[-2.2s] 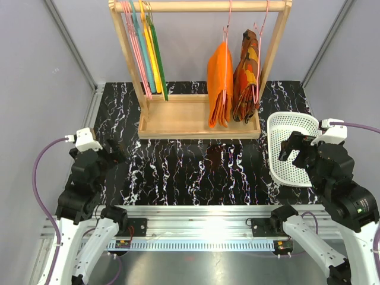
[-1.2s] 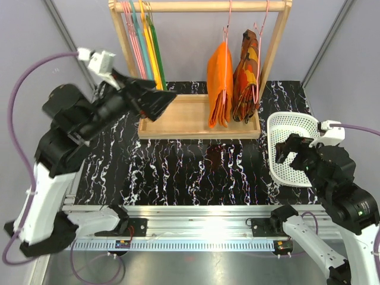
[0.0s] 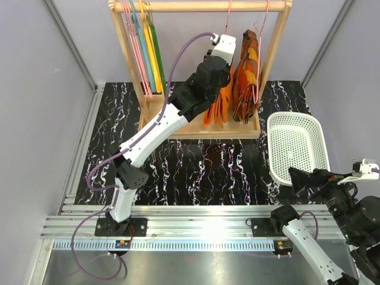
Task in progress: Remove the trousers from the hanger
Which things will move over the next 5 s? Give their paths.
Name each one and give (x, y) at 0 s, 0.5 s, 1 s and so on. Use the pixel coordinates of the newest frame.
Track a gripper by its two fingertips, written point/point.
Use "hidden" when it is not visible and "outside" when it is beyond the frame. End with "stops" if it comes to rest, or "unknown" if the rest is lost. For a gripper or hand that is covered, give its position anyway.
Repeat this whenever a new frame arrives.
orange trousers: (220, 85) (219, 85) (217, 84) (214, 80) (209, 81) (206, 86) (201, 88) (194, 92) (199, 98) (202, 107) (206, 115)
pink wire hanger: (224, 58) (223, 57) (220, 56) (217, 53) (211, 57) (203, 64) (194, 65) (189, 67) (192, 70) (198, 74) (203, 78)
robot's left gripper: (216, 65)/(223, 67) (216, 67)/(216, 67) (216, 66)/(216, 66) (213, 60)/(213, 60) (205, 61)/(205, 61) (206, 79)/(206, 79) (199, 70)/(199, 70) (195, 72)/(195, 72) (198, 78)/(198, 78) (203, 86)/(203, 86) (205, 89)/(205, 89)
robot's right gripper: (291, 167)/(315, 168) (291, 167)/(315, 168) (288, 171)/(311, 171) (279, 170)/(302, 167) (249, 154)/(267, 140) (221, 130)/(239, 115) (206, 144)/(226, 129) (194, 147)/(214, 133) (195, 138)/(216, 124) (198, 125)/(221, 109) (200, 119)/(214, 108)

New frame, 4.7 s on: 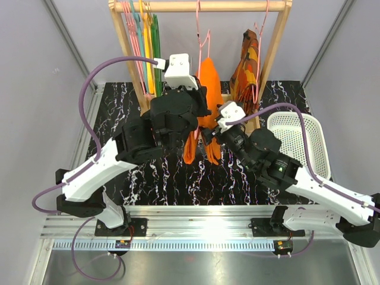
orange trousers: (205, 111) (208, 118) (208, 125) (230, 101) (277, 88) (289, 116) (293, 133) (310, 141) (302, 148) (296, 152) (292, 152)
pink wire hanger: (201, 75) (204, 80) (198, 94) (191, 117) (186, 128) (185, 132) (184, 134) (183, 137) (185, 140) stops
robot's left gripper: (205, 87)/(205, 87) (205, 90)/(205, 90) (197, 104)/(197, 104) (190, 128)/(190, 128) (180, 142)/(180, 142) (177, 146)/(177, 146) (176, 148)/(176, 148) (176, 150)/(176, 150) (179, 153)/(179, 153) stops
robot's right gripper: (197, 121)/(217, 105) (206, 116)/(208, 114) (218, 103)/(220, 102) (246, 77)/(248, 76) (306, 50)/(309, 50) (320, 91)/(323, 91) (310, 121)/(312, 120) (338, 126)/(339, 126) (321, 138)/(322, 138) (300, 131)/(301, 131) (283, 130)/(305, 132)

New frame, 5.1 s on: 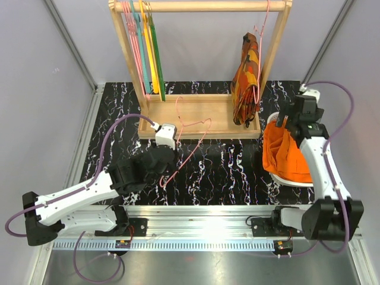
pink wire hanger: (185, 141) (181, 140) (180, 137) (187, 123) (198, 81) (187, 51) (186, 52) (180, 52) (188, 52) (181, 51) (182, 49)
robot's left gripper: (178, 153)/(178, 153) (173, 154)/(173, 154) (173, 151)/(173, 151) (179, 138)/(179, 138) (191, 100)/(191, 100) (183, 60)/(183, 60) (183, 68)/(183, 68) (168, 77)/(193, 79) (136, 115)/(165, 115) (108, 138)/(133, 133) (91, 156)/(114, 148)
robot's right gripper: (284, 122)/(306, 128) (278, 140)/(294, 153) (278, 151)/(295, 161) (295, 120)/(315, 134) (283, 125)/(304, 132) (263, 137)/(280, 140) (263, 146)/(281, 145) (270, 149)/(293, 148) (278, 152)/(303, 153) (275, 150)/(300, 151) (279, 154)/(304, 155)

